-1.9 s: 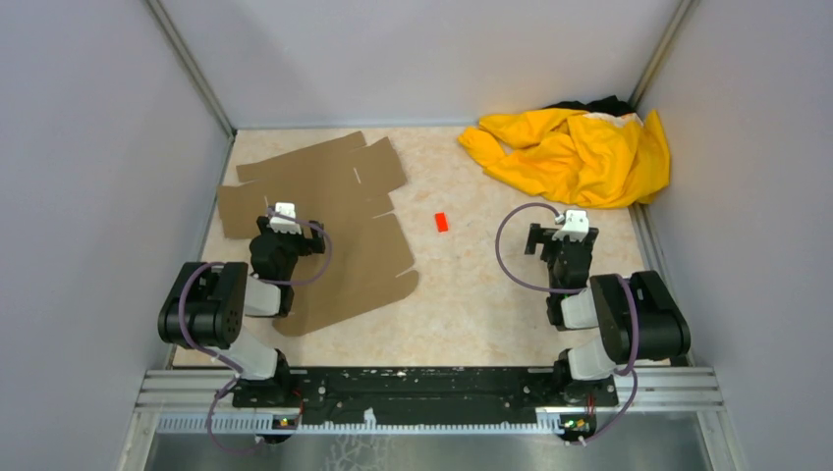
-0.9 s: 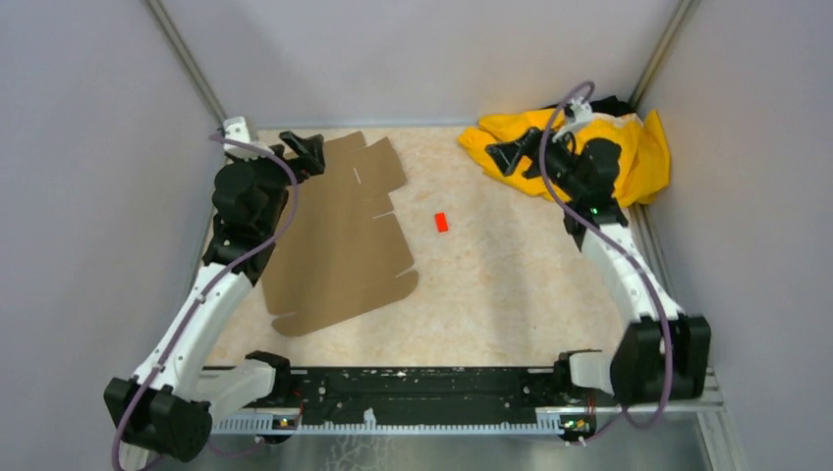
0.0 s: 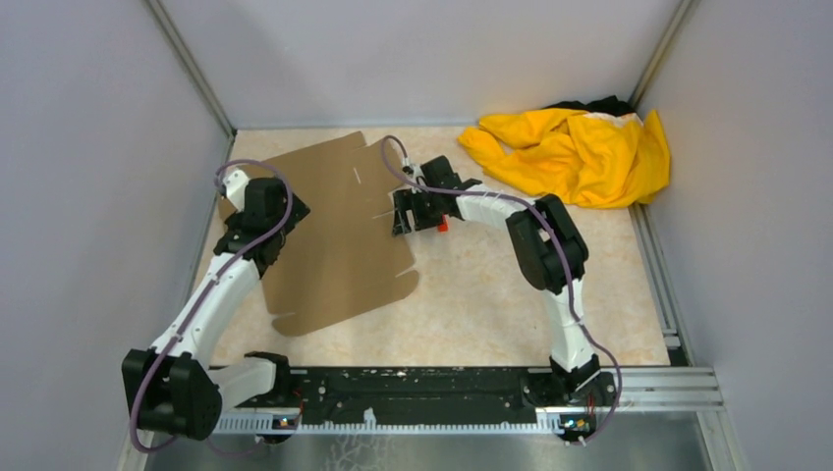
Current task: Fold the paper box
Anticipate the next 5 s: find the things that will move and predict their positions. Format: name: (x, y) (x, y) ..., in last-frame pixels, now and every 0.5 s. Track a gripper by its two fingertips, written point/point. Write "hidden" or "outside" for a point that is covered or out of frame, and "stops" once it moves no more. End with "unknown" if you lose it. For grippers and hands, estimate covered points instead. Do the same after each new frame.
flat brown cardboard box blank: (324, 233) (310, 238) (341, 245) (385, 260) (399, 280) (402, 275) (410, 273) stops
robot's left gripper: (267, 229)/(295, 204) (269, 231)/(296, 205) (279, 231)/(305, 206) (290, 234)/(316, 210) (306, 244)/(332, 223) (305, 264)/(330, 242) (322, 275)/(348, 254) (329, 271)/(356, 252) (338, 259)/(365, 242) (339, 260)/(367, 243) (341, 254)/(369, 238)
robot's right gripper: (393, 235)/(413, 230) (379, 249)/(382, 248) (400, 237)/(400, 237) (474, 251)/(474, 251) (477, 265)/(477, 265) (482, 254)/(482, 254) (511, 243)/(511, 243) (471, 200)/(483, 202) (466, 226)/(474, 226) stops

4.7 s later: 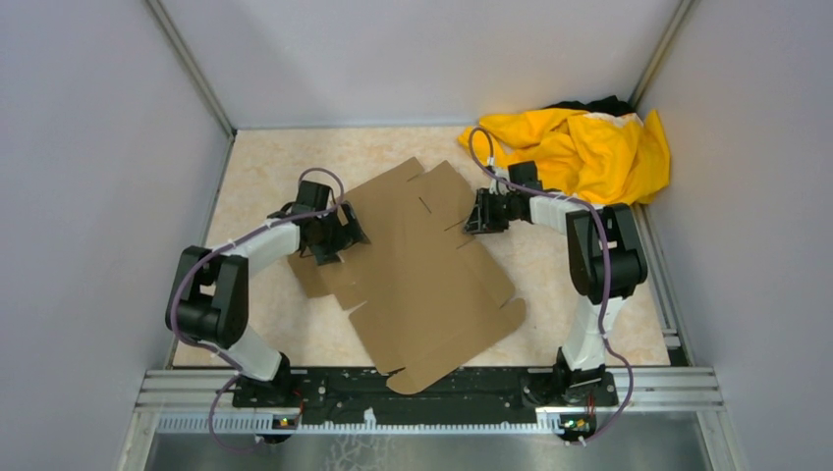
flat brown cardboard box blank: (410, 273) (409, 272) (410, 268) (410, 262) (414, 259) (417, 257) (420, 256) (420, 256) stops
robot's left gripper: (340, 257)/(368, 241) (342, 252)/(369, 237) (344, 244)/(371, 230) (348, 233)/(375, 220) (349, 225)/(377, 214) (343, 231)/(357, 226) (335, 253)/(336, 253) (329, 260)/(330, 259) (339, 261)/(339, 261) (359, 249)/(359, 249) (375, 249)/(375, 249)

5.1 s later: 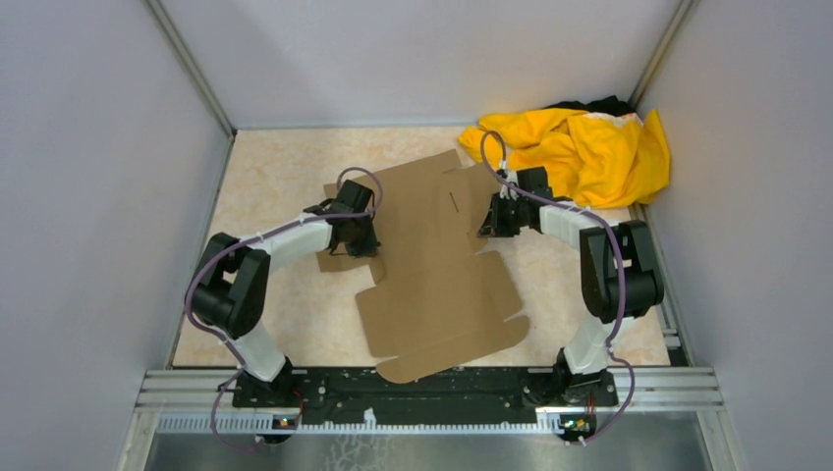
flat brown cardboard box blank: (423, 264) (422, 265) (422, 258) (422, 255) (414, 252) stops
robot's left gripper: (378, 253)/(378, 253) (371, 250)/(375, 248) (325, 222)/(326, 222) (335, 263)/(335, 263) (345, 255)/(345, 255) (348, 247)/(348, 247) (351, 246)/(351, 246) (359, 249)/(360, 249) (366, 247)/(367, 246) stops
robot's right gripper: (479, 234)/(479, 234) (479, 235)/(479, 235) (483, 233)/(483, 233) (483, 233)/(483, 233) (479, 230)/(479, 230) (464, 228)/(464, 228) (459, 229)/(459, 229) (458, 229)/(458, 229) (453, 230)/(462, 232) (455, 227)/(458, 227) (453, 230)/(455, 230)

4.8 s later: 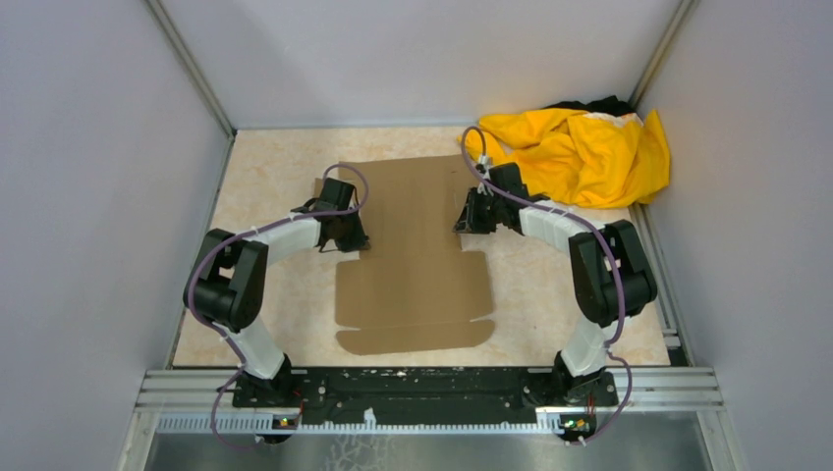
flat brown cardboard box blank: (409, 251) (409, 251) (410, 250) (406, 260) (402, 270) (400, 284) stops
robot's left gripper: (367, 246)/(368, 246) (368, 246)/(369, 246) (368, 246)/(369, 245) (368, 247)/(369, 247) (362, 261)/(363, 261) (350, 272)/(360, 269) (312, 175)/(317, 172) (296, 184)/(296, 184) (296, 194)/(296, 194) (313, 197)/(313, 197) (321, 193)/(321, 193)
robot's right gripper: (454, 229)/(456, 230) (446, 235)/(448, 235) (445, 240)/(449, 241) (444, 240)/(448, 240) (437, 258)/(441, 257) (432, 284)/(448, 281) (459, 166)/(477, 168) (473, 175)/(480, 176) (475, 189)/(476, 189) (463, 192)/(464, 192) (462, 191)/(463, 191)

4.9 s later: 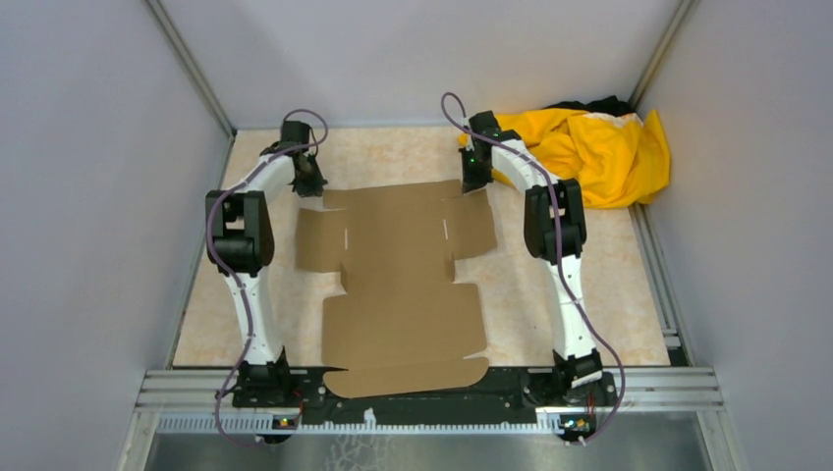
robot's left gripper: (320, 194)/(320, 194) (325, 189)/(325, 189) (340, 185)/(340, 185) (348, 185)/(348, 185) (357, 198)/(357, 198) stops
robot's right gripper: (463, 191)/(464, 191) (462, 191)/(463, 191) (458, 192)/(458, 192) (458, 193)/(459, 193) (458, 193)/(458, 193) (456, 192)/(457, 192) (439, 186)/(441, 186) (431, 177)/(433, 177) (459, 186)/(461, 186) (471, 187)/(474, 187) (459, 189)/(461, 189)

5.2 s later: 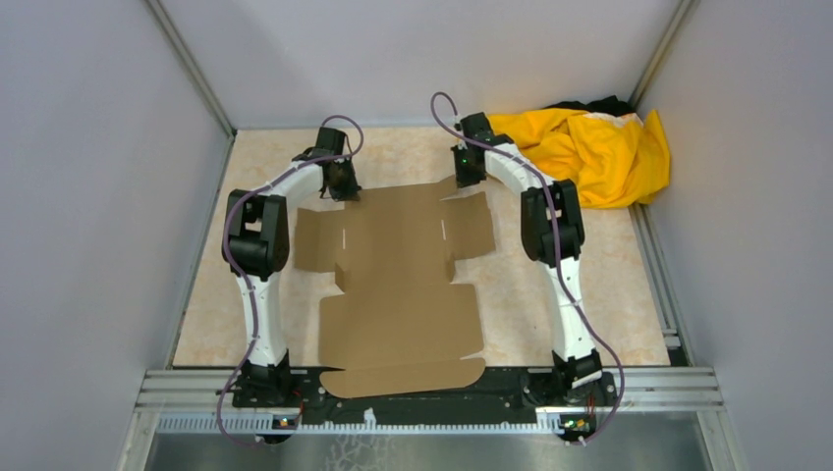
flat brown cardboard box blank: (397, 286) (397, 286) (397, 286) (397, 286) (397, 286) (395, 285) (387, 280) (380, 276) (374, 272) stops
robot's left gripper: (359, 198)/(359, 198) (359, 198)/(359, 198) (360, 198)/(360, 198) (360, 198)/(360, 198) (360, 198)/(360, 198) (360, 198)/(360, 198) (359, 198)/(359, 198) (360, 171)/(362, 170) (324, 144)/(351, 132) (333, 214)/(358, 199) (334, 219)/(360, 205)
robot's right gripper: (456, 187)/(458, 187) (444, 187)/(447, 186) (438, 181)/(441, 181) (432, 179)/(435, 178) (428, 188)/(432, 187) (424, 195)/(431, 192) (425, 195)/(431, 192) (424, 187)/(436, 185) (430, 157)/(462, 148) (447, 180)/(475, 180) (436, 167)/(457, 170)

